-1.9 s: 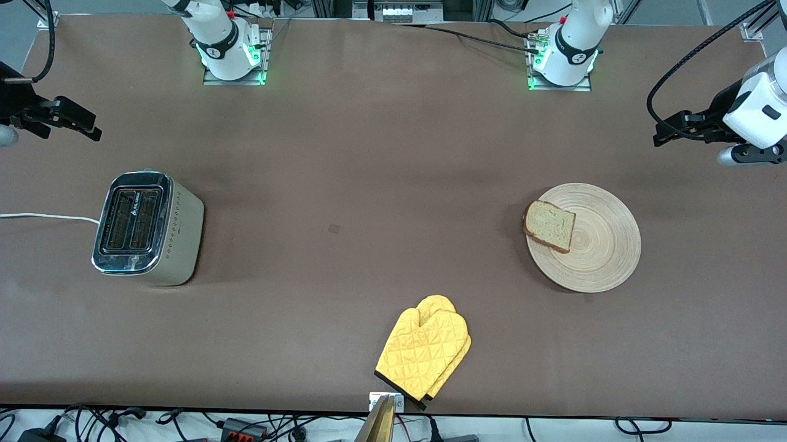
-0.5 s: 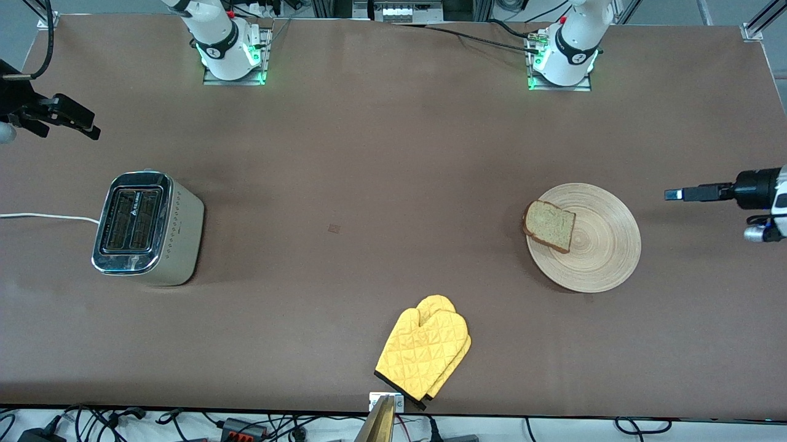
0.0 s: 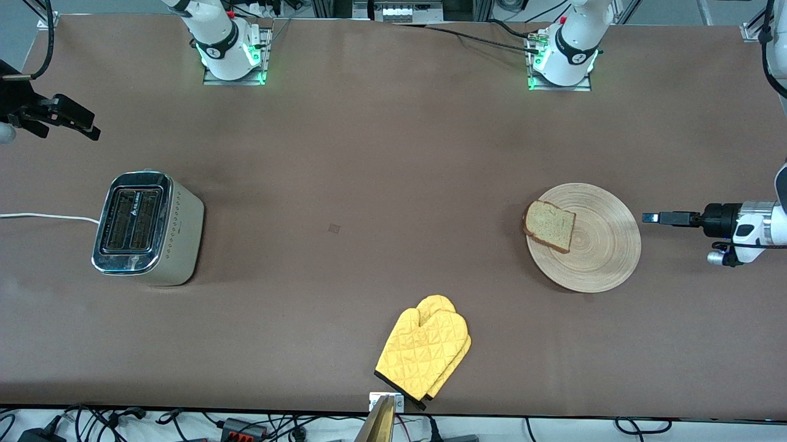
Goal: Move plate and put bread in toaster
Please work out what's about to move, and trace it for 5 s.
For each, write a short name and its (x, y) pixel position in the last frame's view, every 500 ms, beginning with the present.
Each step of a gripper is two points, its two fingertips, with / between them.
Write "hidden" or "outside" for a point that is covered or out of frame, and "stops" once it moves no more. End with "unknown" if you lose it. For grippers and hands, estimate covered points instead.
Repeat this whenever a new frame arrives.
round wooden plate: (583, 237) (583, 237) (583, 237) (580, 238) (564, 242) (527, 244) (476, 244) (432, 246) (401, 240) (379, 233) (367, 230)
slice of bread: (550, 226) (550, 226) (550, 226) (546, 227) (529, 234) (493, 236) (443, 234) (398, 235) (367, 231) (346, 224) (336, 223)
robot's left gripper: (643, 218)/(659, 219) (640, 224)/(652, 225) (625, 229)/(633, 228) (621, 229)/(624, 229) (615, 228)/(615, 228) (567, 231)/(568, 231) (527, 232)/(527, 232) (474, 237)/(475, 237) (446, 228)/(447, 228) (427, 219)/(428, 219) (408, 214)/(409, 214)

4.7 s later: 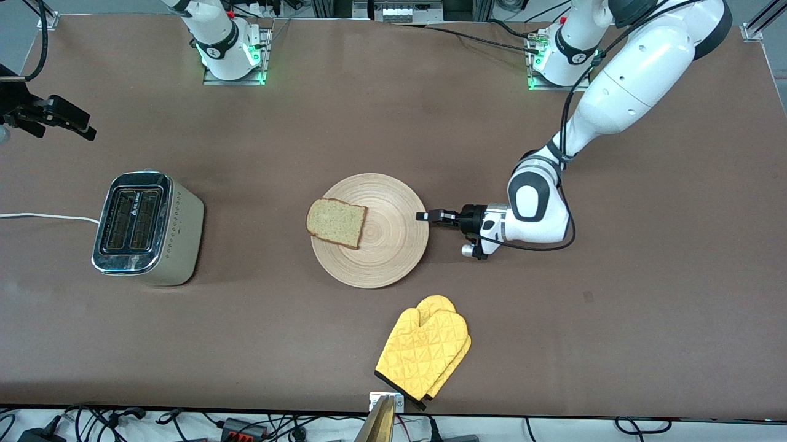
slice of bread: (337, 222) (335, 223) (334, 223) (337, 222) (337, 222) (337, 222) (337, 222) (337, 223) (337, 223) (308, 221) (277, 219)
robot's left gripper: (415, 216)/(417, 217) (408, 214)/(409, 214) (406, 213)/(411, 215) (438, 223)/(449, 229) (504, 221)/(516, 228) (611, 210)/(632, 220) (668, 188)/(706, 201) (707, 168)/(758, 181) (702, 168)/(758, 172) (694, 157)/(743, 157) (687, 147)/(736, 146)
robot's right gripper: (45, 133)/(91, 136) (52, 140)/(98, 143) (62, 145)/(106, 147) (130, 185)/(170, 183) (201, 211)/(238, 208) (256, 220)/(289, 222) (293, 218)/(317, 224) (301, 215)/(321, 220) (308, 217)/(317, 219) (312, 218)/(314, 219) (300, 216)/(303, 216)

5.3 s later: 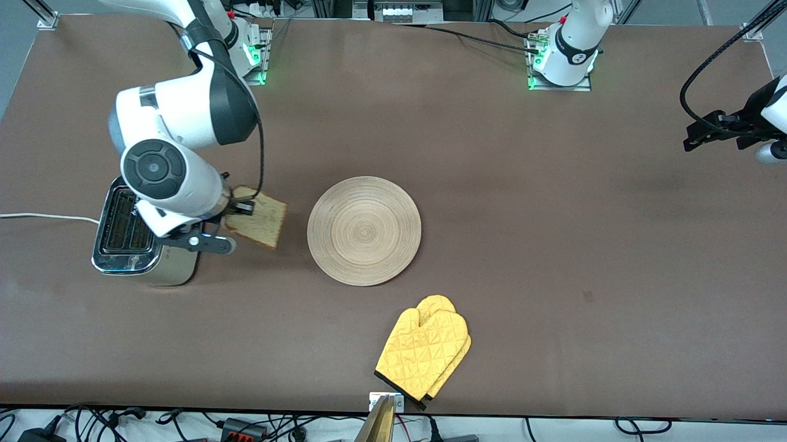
slice of bread: (256, 217) (156, 205) (133, 210) (120, 213) (125, 215) (130, 217) stops
robot's right gripper: (229, 209)/(232, 210) (117, 199)/(121, 199) (70, 199)/(74, 199) (78, 213)/(83, 212) (88, 212)/(92, 212) (95, 215)/(99, 215) (98, 220)/(102, 220) (112, 217)/(116, 217) (114, 214)/(131, 216) (86, 204)/(137, 212) (97, 203)/(140, 210)

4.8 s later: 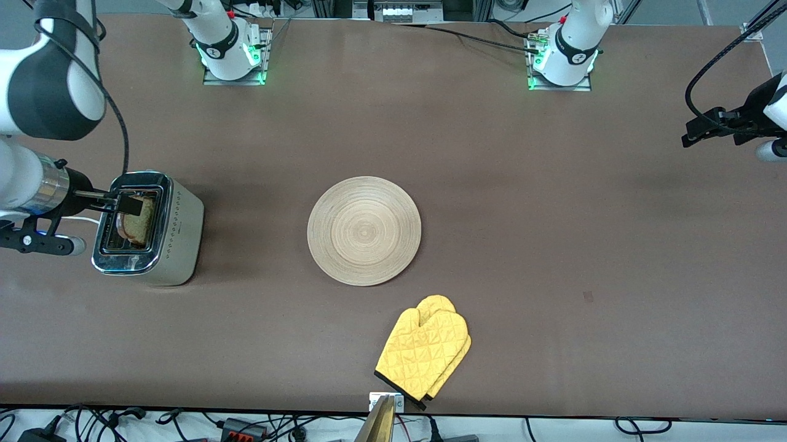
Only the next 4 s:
robot's right gripper: (89, 201)/(137, 210) (81, 202)/(125, 208) (36, 194)/(82, 201) (42, 181)/(90, 186) (51, 159)/(98, 163) (52, 156)/(99, 159) (56, 153)/(102, 155) (51, 154)/(99, 156) (48, 148)/(96, 150)

